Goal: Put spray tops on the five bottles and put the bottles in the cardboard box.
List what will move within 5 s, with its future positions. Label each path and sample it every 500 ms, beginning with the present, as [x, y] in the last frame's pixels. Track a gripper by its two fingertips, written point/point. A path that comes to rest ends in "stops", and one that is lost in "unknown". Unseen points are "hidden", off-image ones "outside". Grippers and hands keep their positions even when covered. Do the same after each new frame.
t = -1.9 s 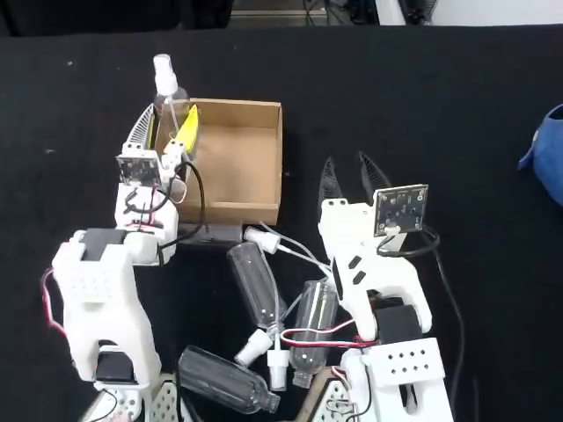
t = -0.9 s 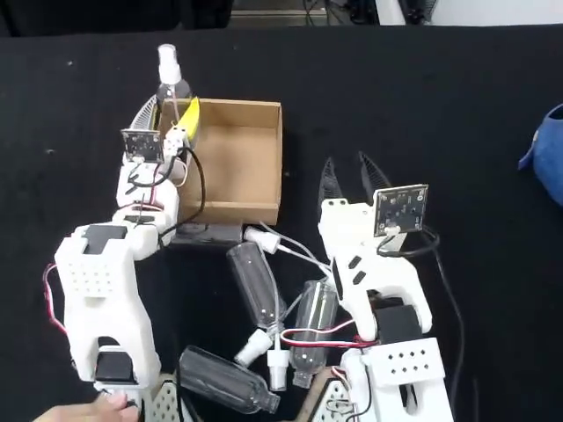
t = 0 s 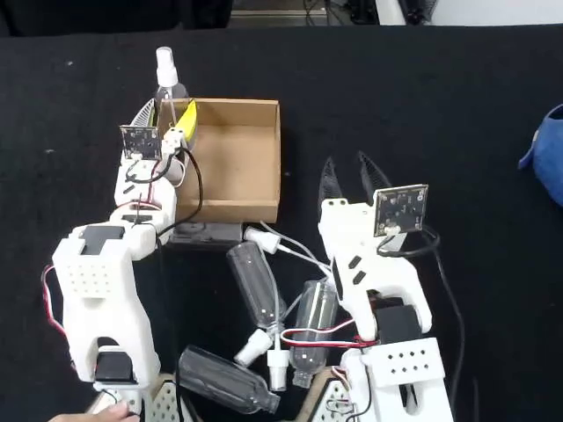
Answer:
clear bottle with spray top: [173, 100] [173, 106] [179, 108] stops
left gripper: [154, 98]/[194, 99] [153, 103]/[212, 109] [151, 102]/[209, 109] [142, 105]/[204, 109] [118, 123]/[182, 121] [87, 150]/[149, 141] [81, 167]/[128, 156] [93, 172]/[128, 163] [102, 178]/[135, 170] [111, 183]/[142, 178] [113, 185]/[144, 181]
right gripper: [330, 157]/[360, 151] [330, 157]/[360, 151] [330, 157]/[360, 151] [330, 157]/[360, 151] [330, 158]/[359, 152] [330, 159]/[358, 154] [329, 161]/[358, 156] [328, 162]/[356, 156] [326, 162]/[355, 156] [325, 163]/[355, 156] [320, 166]/[349, 159]

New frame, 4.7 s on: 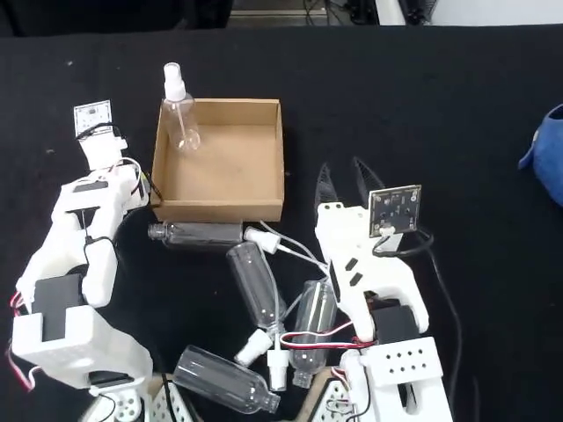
clear plastic bottle: [223, 379] [223, 379] [223, 379] [223, 379] [223, 379] [231, 386] [238, 392] [248, 400] [253, 397] [250, 369] [211, 296]
white spray top: [320, 266] [320, 266] [320, 266] [320, 266] [320, 266] [321, 266] [321, 266] [321, 266] [326, 264] [337, 259] [337, 259]
clear plastic bottle: [259, 289] [259, 289] [259, 289] [259, 289] [259, 289] [259, 289] [259, 289] [259, 289] [262, 285] [270, 275] [270, 275]
clear plastic bottle: [313, 331] [313, 331] [313, 331] [313, 331] [313, 331] [315, 332] [315, 332] [315, 332] [325, 329] [345, 322] [344, 322]
white spray top: [276, 338] [276, 338] [276, 338] [276, 338] [276, 338] [277, 338] [278, 338] [279, 338] [286, 328] [302, 308] [301, 308]
white spray top: [271, 330] [271, 330] [271, 330] [271, 330] [271, 330] [271, 330] [271, 330] [271, 330] [274, 327] [281, 321] [281, 321]
left gripper: [115, 185]/[145, 180] [112, 186]/[144, 181] [108, 187]/[142, 182] [104, 199]/[137, 214] [167, 251]/[182, 295] [196, 316]/[194, 365] [211, 342]/[202, 387] [227, 362]/[211, 404] [229, 366]/[215, 408] [216, 348]/[207, 389] [165, 289]/[169, 330]
right gripper: [325, 163]/[355, 156] [316, 168]/[345, 161] [307, 174]/[335, 166] [351, 157]/[385, 155] [438, 203]/[470, 206] [465, 234]/[494, 239] [467, 239]/[495, 244] [467, 239]/[495, 244] [468, 238]/[496, 243] [469, 236]/[498, 242] [463, 229]/[492, 234]

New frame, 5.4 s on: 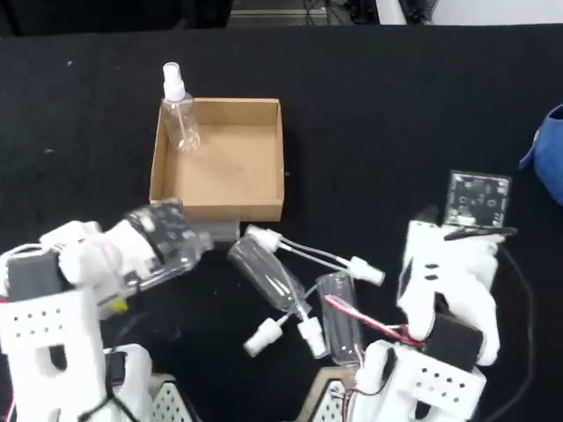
clear plastic bottle: [163, 265] [77, 266] [7, 284] [2, 280] hidden hidden hidden hidden hidden hidden hidden
left gripper: [107, 269]/[122, 309] [26, 274]/[60, 304] [0, 288]/[19, 302] [0, 280]/[12, 297] [0, 264]/[7, 266] [0, 266]/[4, 259] [0, 268]/[0, 253] [0, 275]/[0, 261] [0, 282]/[0, 268] [13, 275]/[21, 262] [46, 247]/[73, 236]
right gripper: [433, 207]/[463, 208] [338, 185]/[368, 179] [297, 216]/[322, 207] [297, 216]/[322, 207] [297, 216]/[322, 207] [297, 216]/[322, 207] [297, 216]/[322, 207] [297, 216]/[322, 207] [297, 216]/[322, 207] [298, 218]/[323, 208] [299, 222]/[324, 212]

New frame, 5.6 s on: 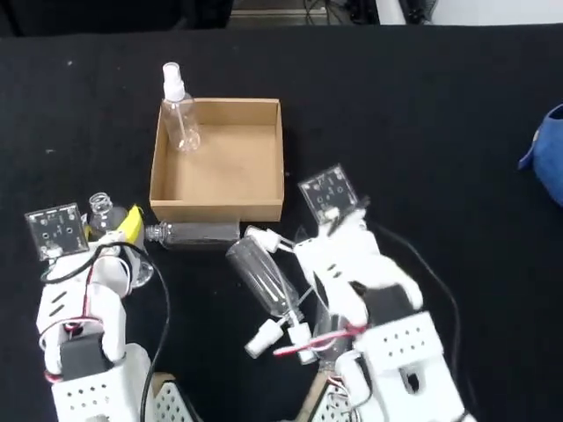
white spray top: [337, 259] [337, 259] [337, 259] [337, 259] [337, 259] [337, 259] [337, 259] [337, 259] [335, 259] [335, 259] [382, 235]
right gripper: [301, 227]/[325, 216] [304, 253]/[328, 241] [302, 261]/[325, 248] [327, 261]/[351, 251] [359, 259]/[386, 255] [391, 257]/[421, 259] [368, 261]/[397, 257] [361, 273]/[388, 261] [358, 281]/[371, 267] [357, 282]/[370, 267] [397, 265]/[412, 254]

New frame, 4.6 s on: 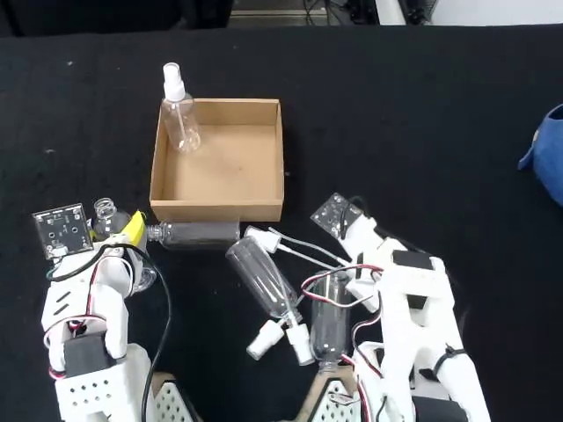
white spray top: [335, 259] [394, 229] [486, 227] hidden hidden [512, 283] hidden hidden [491, 292] stops
right gripper: [356, 282]/[369, 267] [407, 261]/[423, 251] [471, 248]/[488, 252] [477, 268]/[491, 264] [484, 286]/[497, 286] [485, 290]/[496, 292] [480, 282]/[489, 269] [474, 274]/[488, 263] [457, 280]/[471, 266] [457, 276]/[471, 262] [458, 268]/[472, 256]

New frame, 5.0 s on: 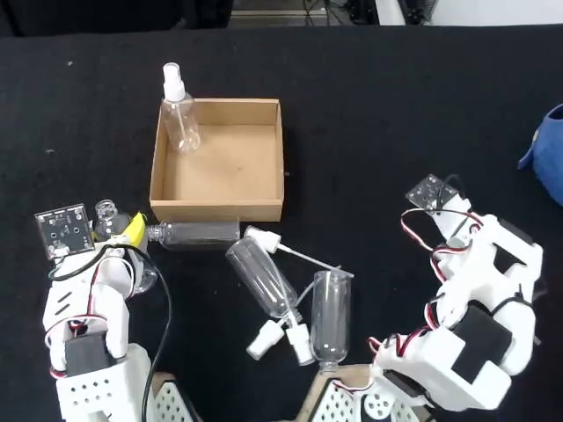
clear plastic bottle: [124, 246] [121, 236] [140, 202] [180, 194] [199, 199] stops
white spray top: [493, 290] hidden [327, 124] [238, 72] [194, 78] [182, 97] [197, 90] [190, 110] [194, 186] [195, 174] [195, 174]
left gripper: [90, 220]/[140, 212] [86, 209]/[135, 200] [108, 173]/[160, 170] [154, 160]/[206, 167] [177, 162]/[228, 173] stops
right gripper: [458, 268]/[472, 256] [437, 200]/[457, 195] [311, 89]/[340, 84] [214, 38]/[252, 30] [168, 43]/[205, 32] [154, 68]/[191, 55] [169, 64]/[212, 48] [164, 86]/[201, 72] [157, 148]/[192, 115] [222, 118]/[245, 98] [331, 150]/[373, 146]

